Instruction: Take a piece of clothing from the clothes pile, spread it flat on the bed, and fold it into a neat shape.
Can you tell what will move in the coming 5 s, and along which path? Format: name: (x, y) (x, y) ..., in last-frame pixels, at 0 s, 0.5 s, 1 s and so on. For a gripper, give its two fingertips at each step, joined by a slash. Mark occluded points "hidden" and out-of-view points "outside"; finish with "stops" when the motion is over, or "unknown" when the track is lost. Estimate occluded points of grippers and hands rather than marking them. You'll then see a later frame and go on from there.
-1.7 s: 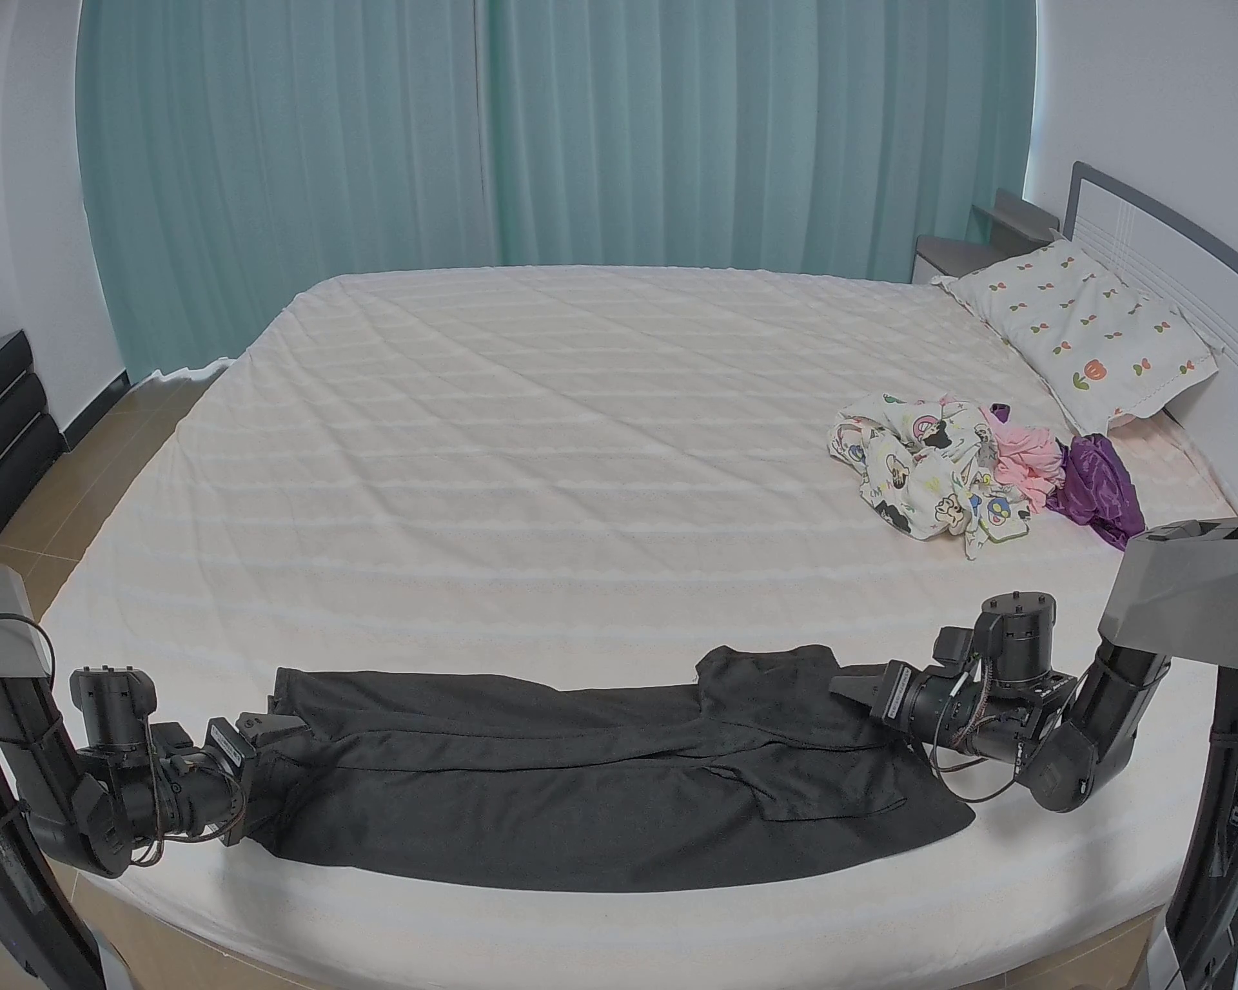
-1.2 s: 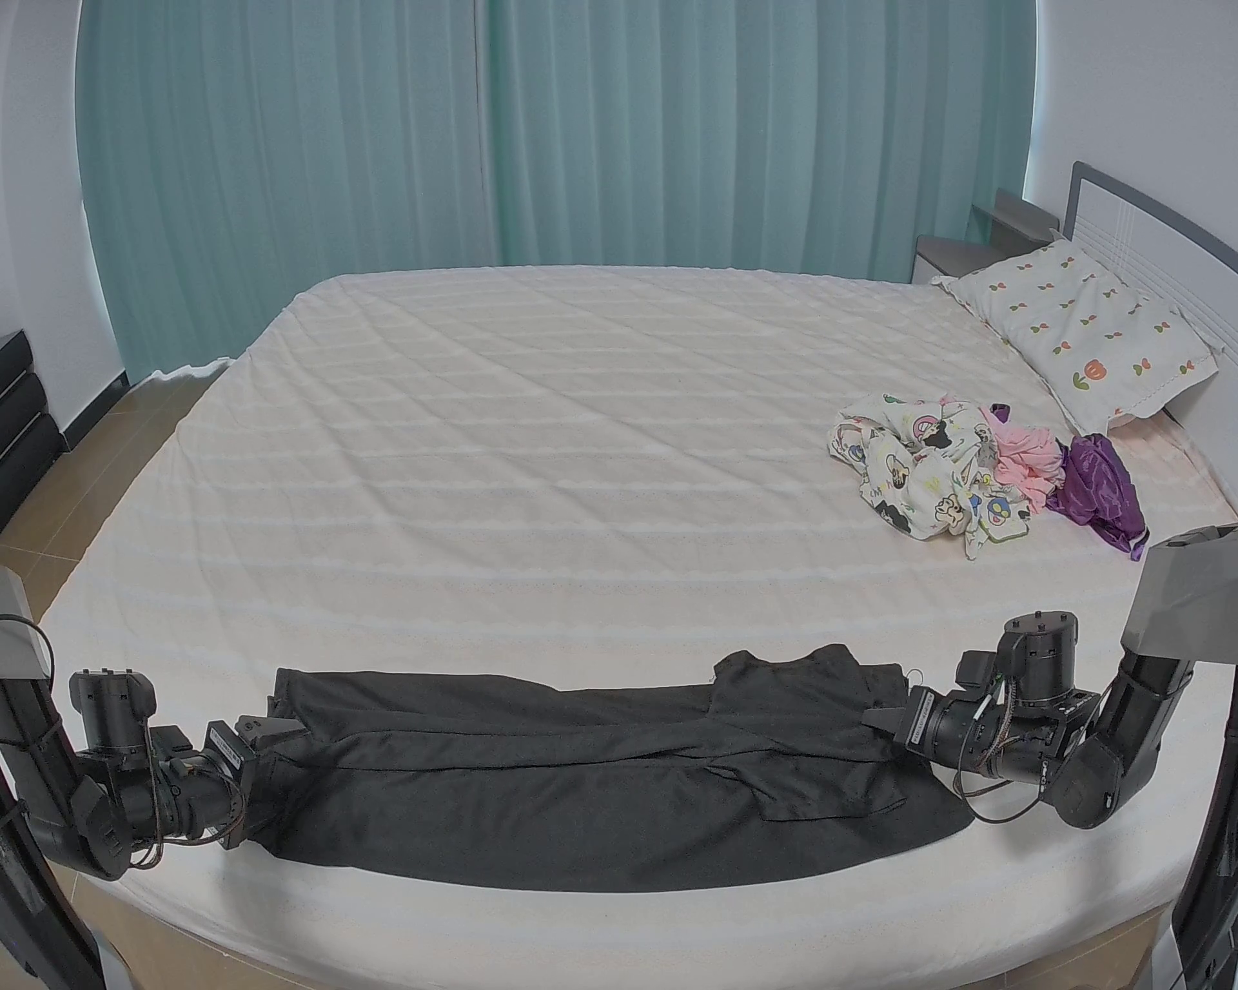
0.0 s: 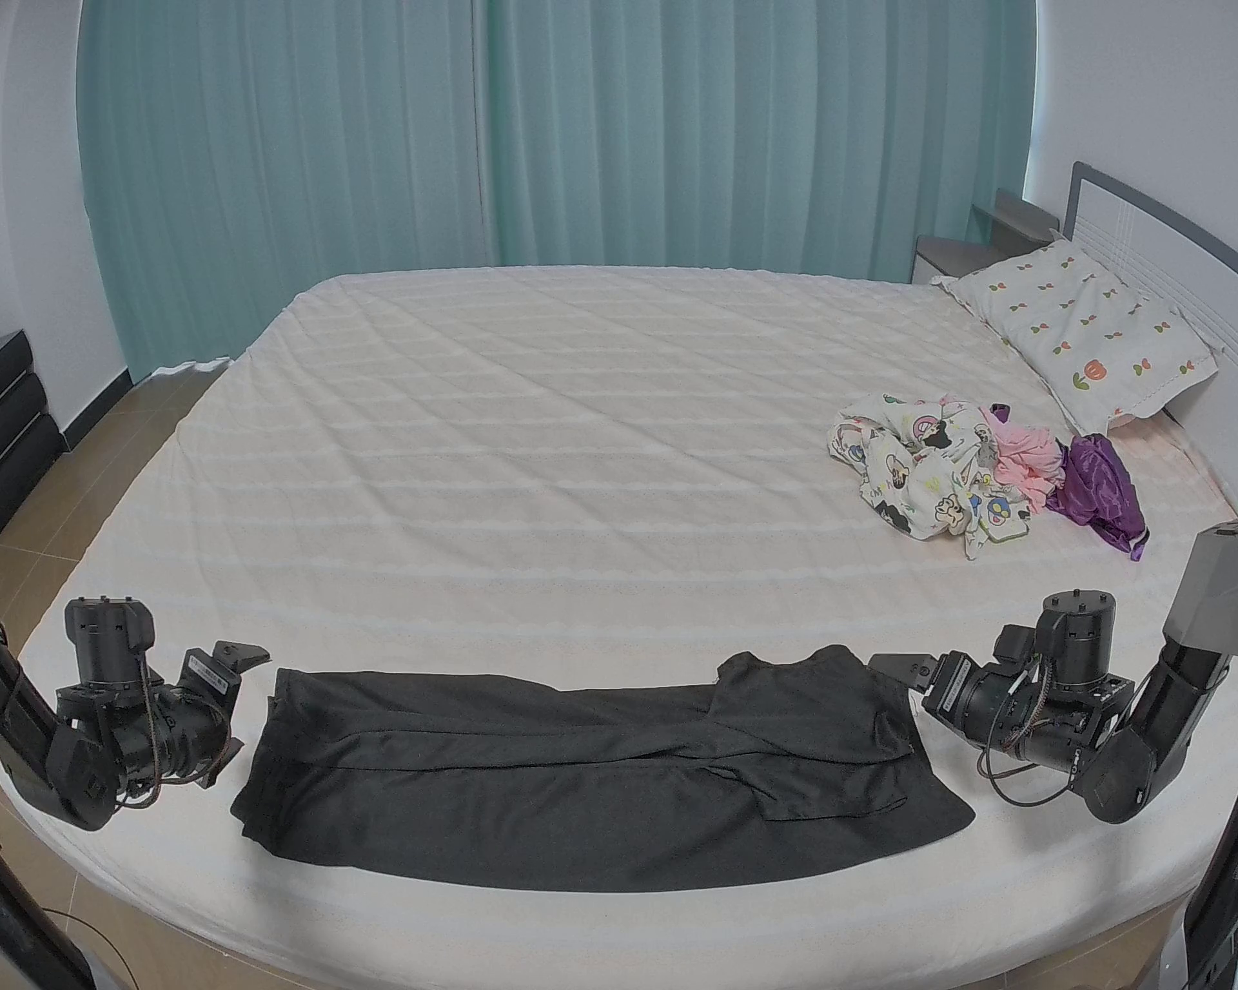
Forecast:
robot's left gripper: (242, 741)/(268, 656) (274, 757)/(313, 678) (292, 748)/(324, 680) (283, 713)/(286, 708) (267, 749)/(297, 690) (260, 742)/(302, 661) (304, 759)/(349, 676) (326, 765)/(371, 683) (315, 735)/(343, 686) (315, 705)/(318, 701) (300, 734)/(337, 679)
robot's right gripper: (876, 655)/(927, 694) (874, 657)/(924, 697) (874, 655)/(925, 695) (892, 630)/(943, 673) (886, 647)/(938, 688) (885, 652)/(938, 693) (883, 658)/(936, 699) (883, 661)/(936, 701) (885, 655)/(937, 696) (882, 640)/(936, 682) (876, 657)/(927, 703)

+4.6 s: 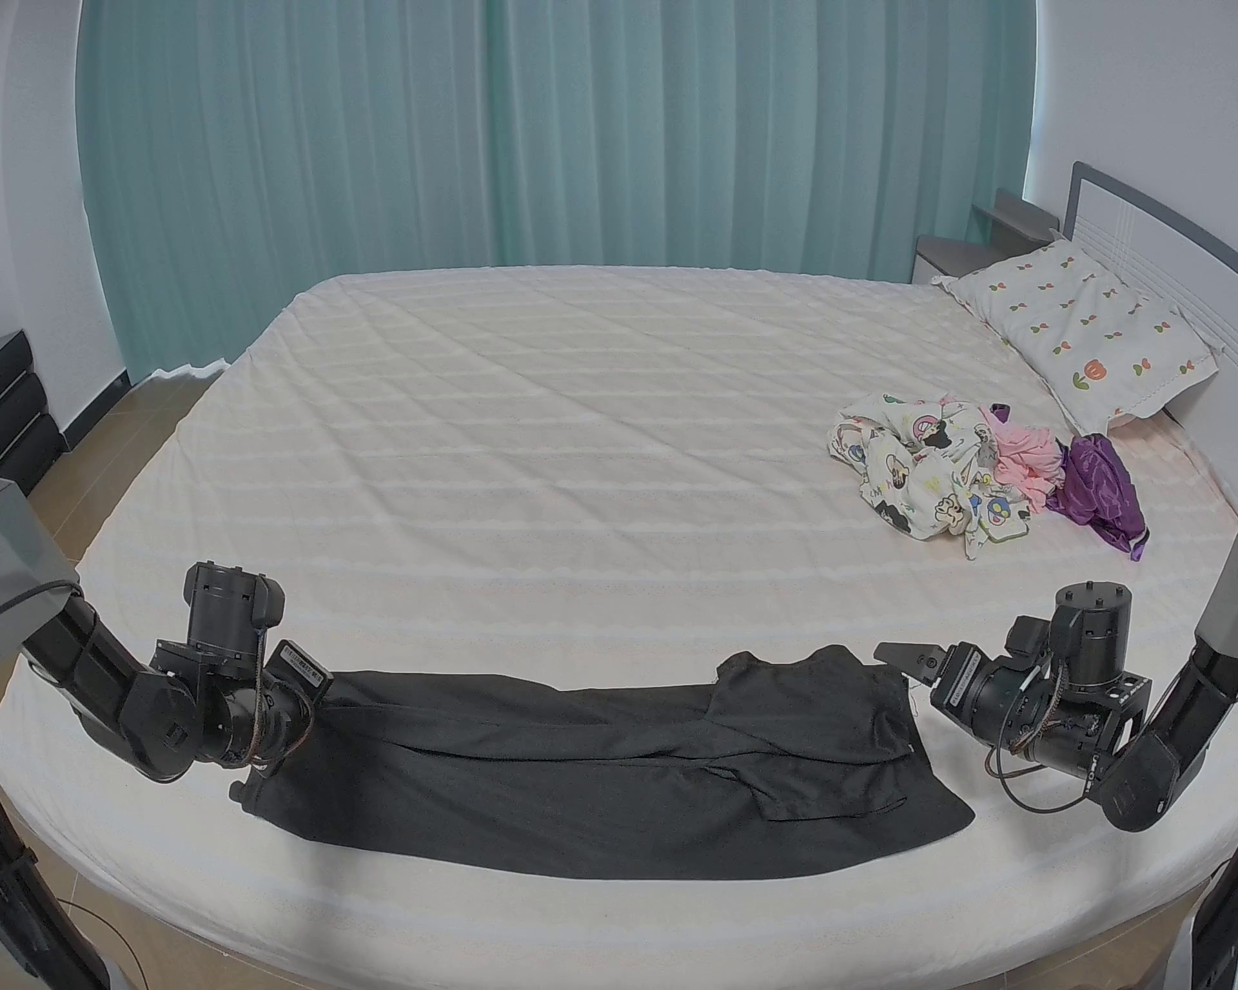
robot's left gripper: (314, 705)/(317, 701) (293, 743)/(342, 670) (263, 737)/(319, 667) (265, 719)/(288, 693) (269, 721)/(273, 717) (245, 726)/(282, 685) (241, 755)/(300, 694) (274, 712)/(277, 708) (257, 674)/(260, 669) (246, 637)/(249, 632) (245, 632)/(247, 628)
robot's right gripper: (882, 643)/(935, 686) (875, 658)/(926, 704) (874, 665)/(926, 710) (875, 665)/(927, 710) (872, 667)/(926, 711) (869, 677)/(924, 720) (868, 680)/(923, 723) (866, 679)/(921, 722) (848, 680)/(899, 732) (838, 704)/(894, 754) (803, 695)/(859, 750)

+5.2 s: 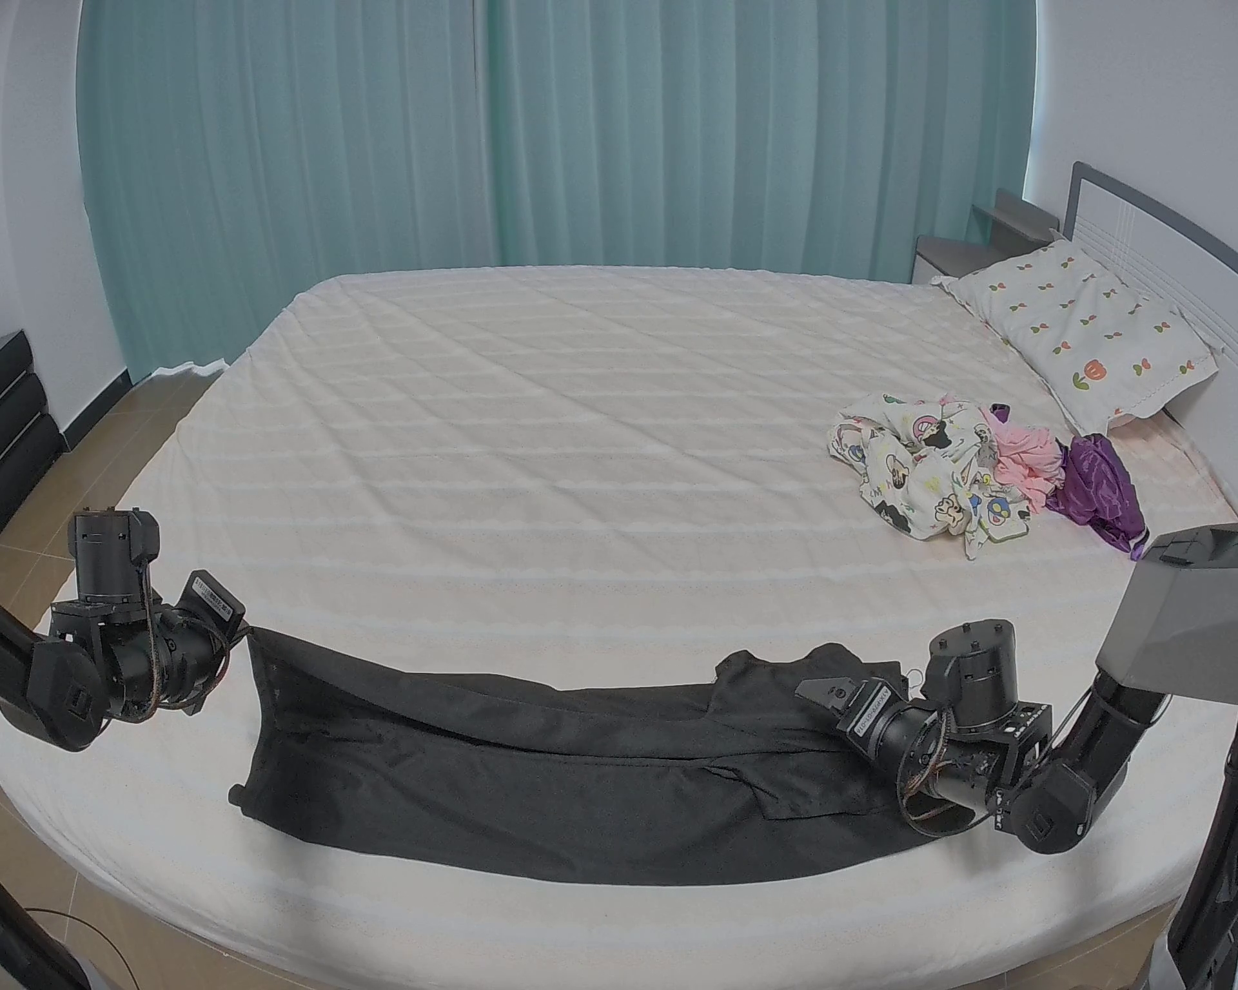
black shirt: (598, 764) (594, 757) (586, 746) (588, 740) (602, 760) stops
robot's left gripper: (244, 631)/(246, 626) (243, 630)/(245, 626) (226, 590)/(228, 585) (241, 603)/(243, 598) (256, 682)/(258, 678) (239, 733)/(277, 665) (228, 720)/(273, 660) (241, 639)/(288, 572) (300, 672)/(351, 607) (277, 726)/(327, 665) (242, 712)/(293, 658)
robot's right gripper: (806, 682)/(863, 739) (834, 703)/(838, 705) (840, 605)/(843, 608) (843, 636)/(846, 639) (835, 709)/(838, 711) (812, 692)/(869, 725) (856, 674)/(909, 719) (864, 679)/(913, 727) stops

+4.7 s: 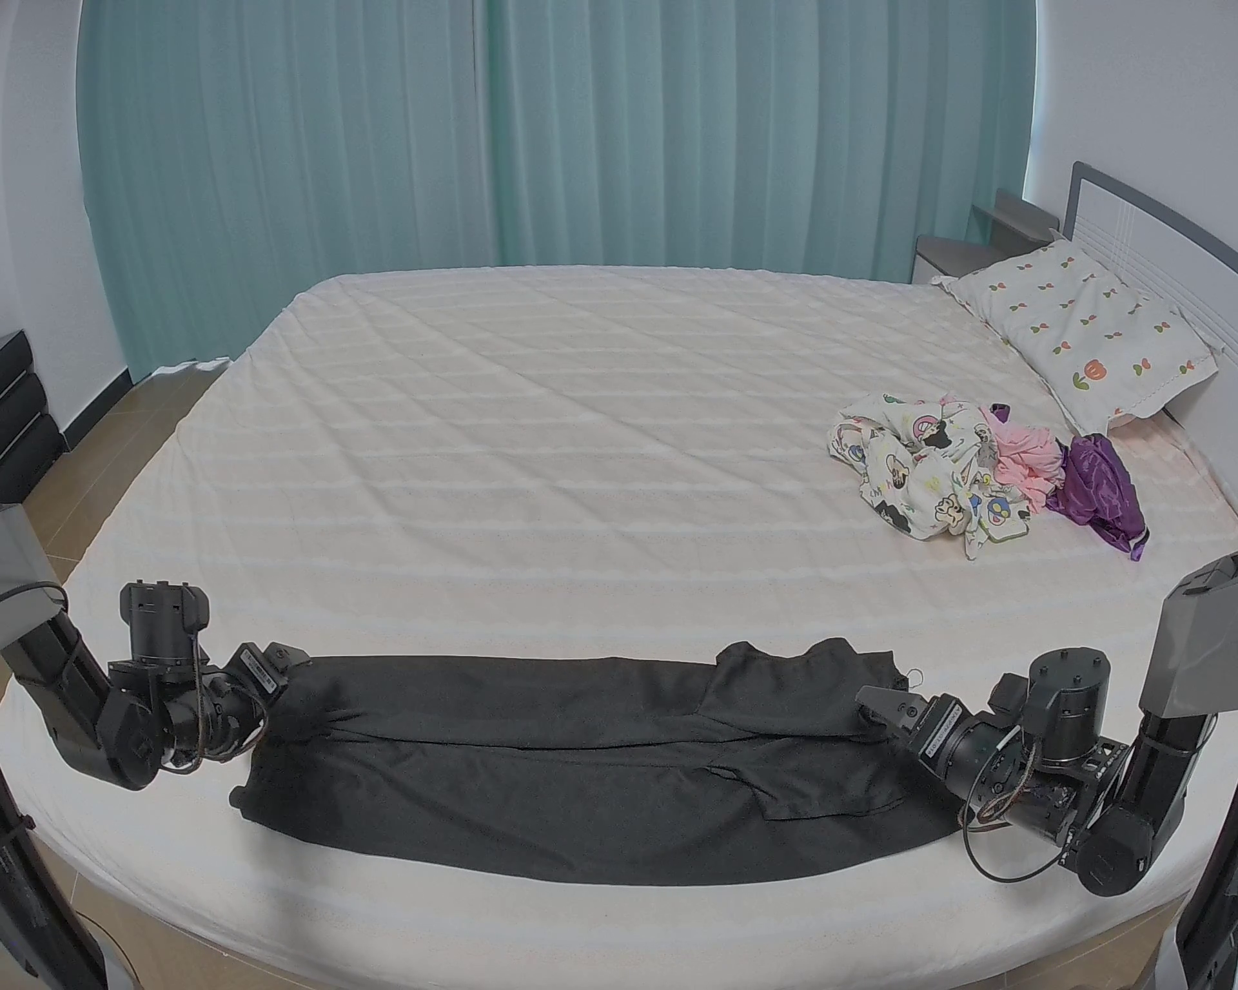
black shirt: (602, 760) (602, 760) (602, 760) (602, 760) (602, 760) (597, 761) (562, 762) (535, 765) (555, 769) (595, 770) (566, 770)
robot's left gripper: (259, 722)/(308, 661) (234, 715)/(292, 680) (253, 713)/(311, 694) (271, 718)/(331, 706) (276, 721)/(332, 711) (289, 719)/(293, 718) (240, 703)/(245, 701) (180, 674)/(184, 670) (262, 682)/(267, 679) (396, 676)/(403, 671) (458, 667)/(466, 662)
robot's right gripper: (867, 687)/(916, 735) (868, 687)/(916, 735) (868, 689)/(917, 736) (869, 688)/(917, 735) (868, 687)/(917, 735) (869, 686)/(918, 734) (872, 682)/(920, 731) (881, 669)/(927, 719) stops

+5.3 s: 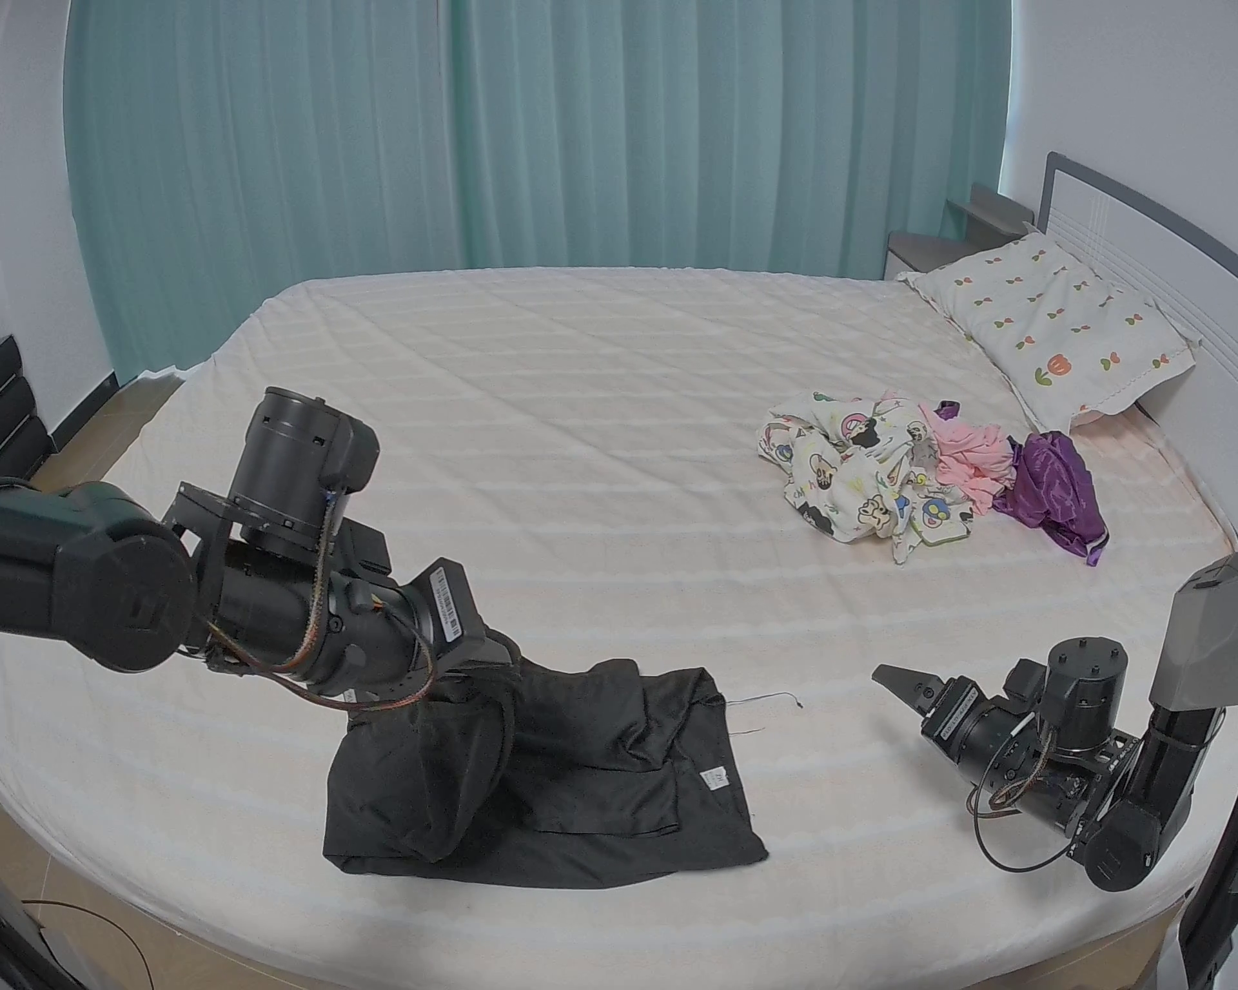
black shirt: (538, 770) (499, 775) (496, 777) (503, 772) (505, 748) (525, 741) (618, 744) (653, 755) (658, 759) (658, 760) (671, 764)
robot's left gripper: (498, 666)/(507, 661) (567, 643)/(575, 637) (572, 687)/(644, 631) (514, 707)/(605, 626) (375, 779)/(447, 696) (344, 777)/(395, 681) (323, 773)/(367, 678) (325, 781)/(370, 687) (327, 784)/(371, 690) (330, 789)/(375, 696) (334, 792)/(379, 698)
robot's right gripper: (883, 666)/(928, 716) (881, 667)/(927, 717) (879, 671)/(924, 721) (877, 675)/(923, 725) (872, 680)/(919, 728) (825, 686)/(881, 725) (747, 688)/(813, 721) (770, 695)/(836, 725) (773, 694)/(837, 725) (827, 729)/(830, 731) (871, 773)/(874, 774)

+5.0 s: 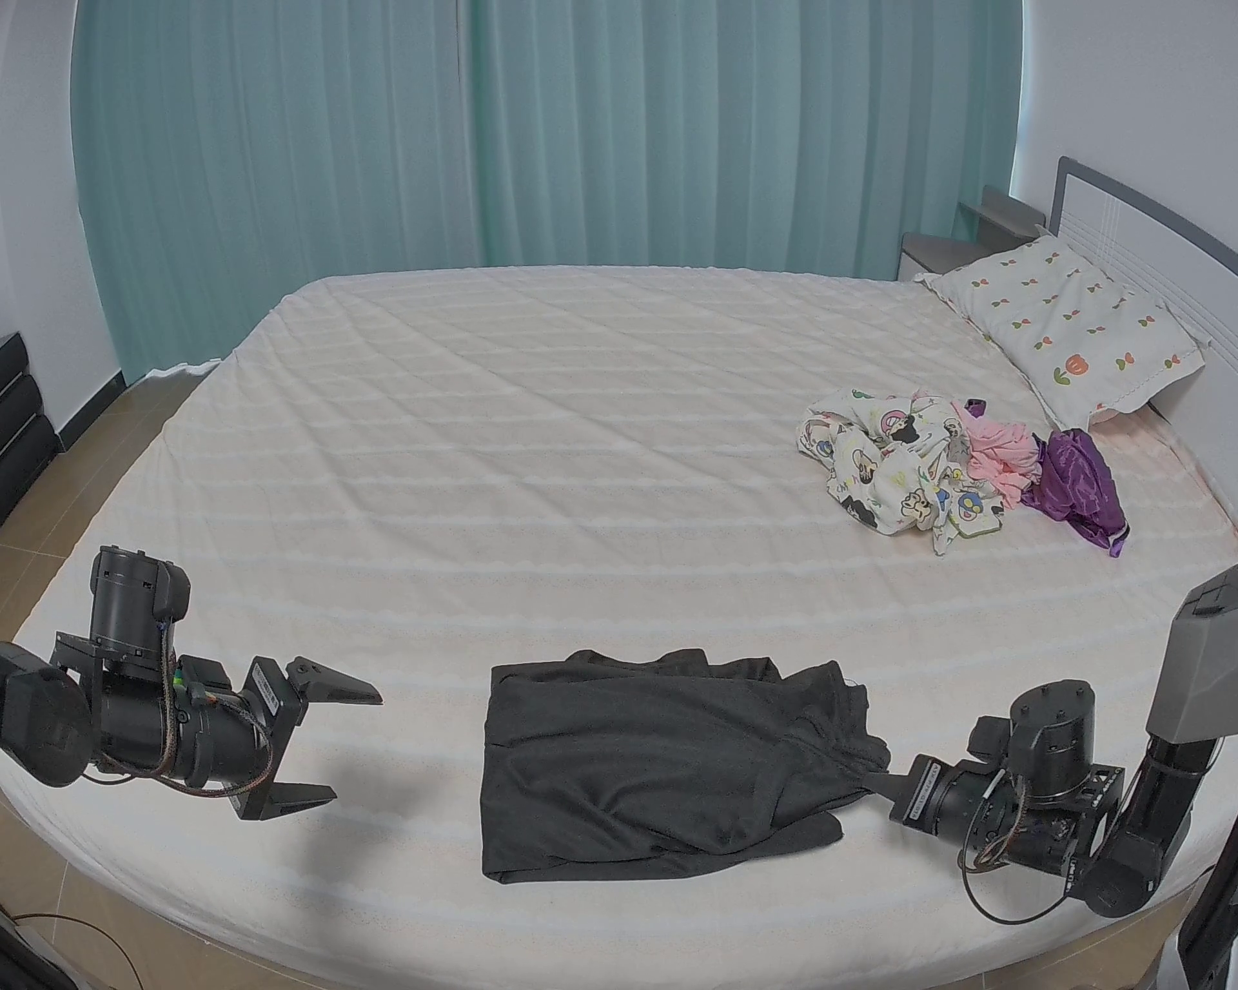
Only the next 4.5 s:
robot's left gripper: (334, 792)/(379, 698) (335, 794)/(380, 700) (339, 800)/(385, 708) (347, 814)/(396, 724) (348, 817)/(397, 727) (349, 819)/(399, 730) (350, 821)/(400, 733) (351, 823)/(401, 735) (357, 831)/(409, 744) (358, 832)/(411, 746)
robot's right gripper: (871, 773)/(874, 774) (856, 796)/(910, 811) (845, 683)/(905, 717) (789, 635)/(852, 668) (815, 648)/(819, 649) (818, 597)/(822, 600) (794, 582)/(842, 609) (804, 605)/(862, 638) (775, 661)/(834, 680) (788, 698)/(810, 703)

